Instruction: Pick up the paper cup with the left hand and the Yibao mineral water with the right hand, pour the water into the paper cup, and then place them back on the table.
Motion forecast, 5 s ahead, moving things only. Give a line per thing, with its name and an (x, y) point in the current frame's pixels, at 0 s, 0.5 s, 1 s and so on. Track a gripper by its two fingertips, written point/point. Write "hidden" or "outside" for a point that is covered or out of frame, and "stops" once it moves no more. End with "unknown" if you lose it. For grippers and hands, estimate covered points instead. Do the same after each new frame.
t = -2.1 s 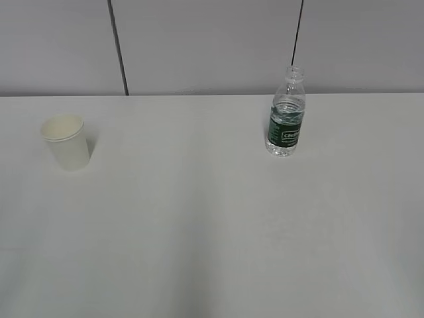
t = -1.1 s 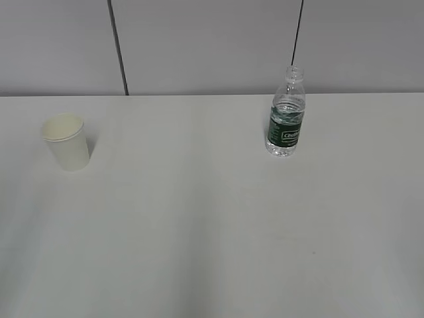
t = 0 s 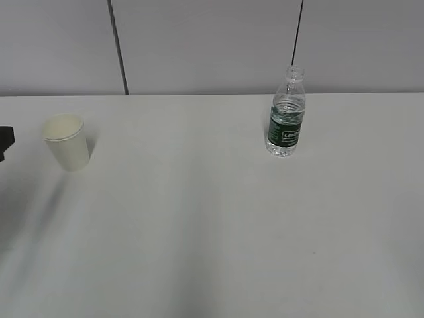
white paper cup: (66, 142) (66, 142) (66, 142) (66, 142) (66, 142) (66, 142) (67, 141) (70, 140) (85, 140) (107, 142) (132, 145)
robot's left gripper: outside/(4, 135) (7, 151)/(44, 155) (23, 163)/(60, 166) (38, 156)/(73, 158) (54, 143)/(87, 146) (57, 136)/(88, 138) (60, 135)/(86, 137) (67, 133)/(90, 135) (81, 124)/(103, 129) (109, 144)/(130, 151) (131, 135)/(152, 144)

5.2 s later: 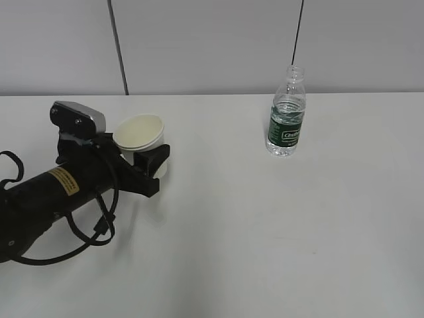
white paper cup: (142, 146) (172, 160) (189, 169) (191, 173) (190, 173) (188, 173) stops
robot's left gripper: (145, 140)/(165, 149) (178, 152)/(198, 165) (193, 159)/(212, 174) (195, 163)/(214, 179) (193, 162)/(212, 177) (191, 163)/(210, 178) stops
robot's right gripper: outside outside outside outside outside outside (399, 108)/outside (361, 126)/(396, 118) (334, 130)/(367, 120) (290, 133)/(319, 123) (286, 127)/(315, 119)

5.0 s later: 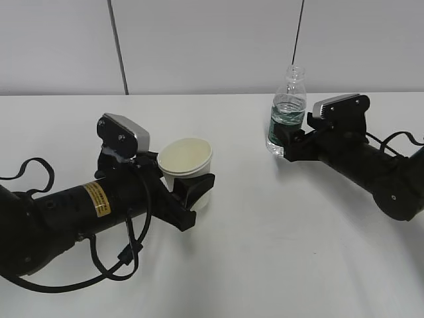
white paper cup: (187, 174) (187, 174) (187, 174) (187, 174) (187, 174) (183, 174) (179, 175) stops
clear water bottle with green label: (286, 114) (287, 114) (287, 113) (287, 113) (282, 114) (252, 109) (221, 103) (219, 109) (219, 113) stops
robot's left gripper: (190, 164)/(209, 178) (190, 164)/(209, 178) (190, 164)/(209, 178) (190, 164)/(209, 178) (190, 164)/(209, 178) (188, 169)/(208, 183) (181, 166)/(201, 179) stops
robot's right gripper: (286, 127)/(315, 120) (279, 123)/(306, 117) (271, 125)/(296, 119) (275, 124)/(293, 120) (271, 126)/(288, 120) (251, 95)/(267, 85) (211, 117)/(225, 102) (210, 123)/(221, 102) (216, 118)/(224, 95) (222, 113)/(228, 89) (224, 111)/(227, 88)

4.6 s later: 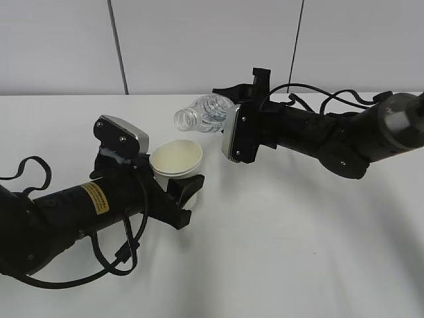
robot's left gripper: (179, 165)/(199, 179) (178, 165)/(198, 179) (178, 165)/(198, 179) (178, 168)/(198, 182) (180, 173)/(199, 188) stops
robot's right gripper: (223, 112)/(228, 88) (225, 111)/(227, 88) (228, 108)/(229, 85) (227, 106)/(229, 83) (228, 105)/(230, 82) stops

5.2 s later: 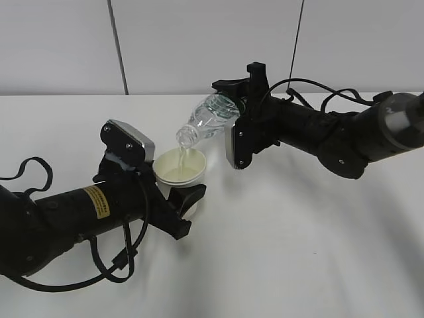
white paper cup: (180, 182) (172, 175) (164, 168) (149, 162) (131, 156) (112, 150) (104, 147) stops
clear water bottle with green label: (221, 111) (230, 101) (239, 91) (252, 92) (267, 99) (282, 106) (288, 109) (288, 109) (285, 111) (280, 118) (278, 127)
robot's left gripper: (181, 172)/(200, 188) (176, 169)/(196, 183) (169, 161)/(189, 173) (134, 148)/(156, 156) (95, 140)/(118, 146) (102, 142)/(123, 148) (102, 145)/(126, 151) (88, 157)/(119, 164) (59, 143)/(94, 148) (26, 124)/(65, 128) (26, 125)/(64, 130)
robot's right gripper: (229, 103)/(229, 81) (226, 102)/(234, 79) (230, 95)/(246, 79) (252, 111)/(271, 102) (276, 126)/(297, 121) (276, 122)/(297, 118) (275, 122)/(296, 118) (275, 122)/(296, 118) (272, 111)/(293, 107) (267, 132)/(287, 130) (263, 134)/(290, 131)

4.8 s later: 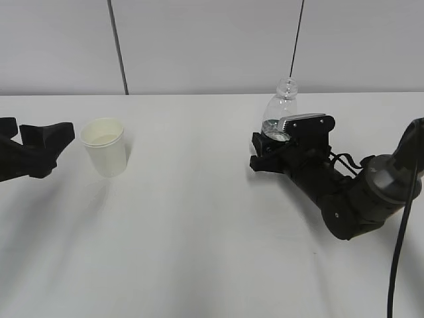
robot's left gripper: (26, 125)/(64, 130) (26, 127)/(65, 132) (28, 144)/(66, 149) (6, 168)/(46, 173) outside outside stops
robot's right gripper: (265, 136)/(288, 133) (267, 151)/(295, 147) (278, 164)/(308, 159) (306, 163)/(339, 153) (379, 229)/(417, 214) outside outside stops

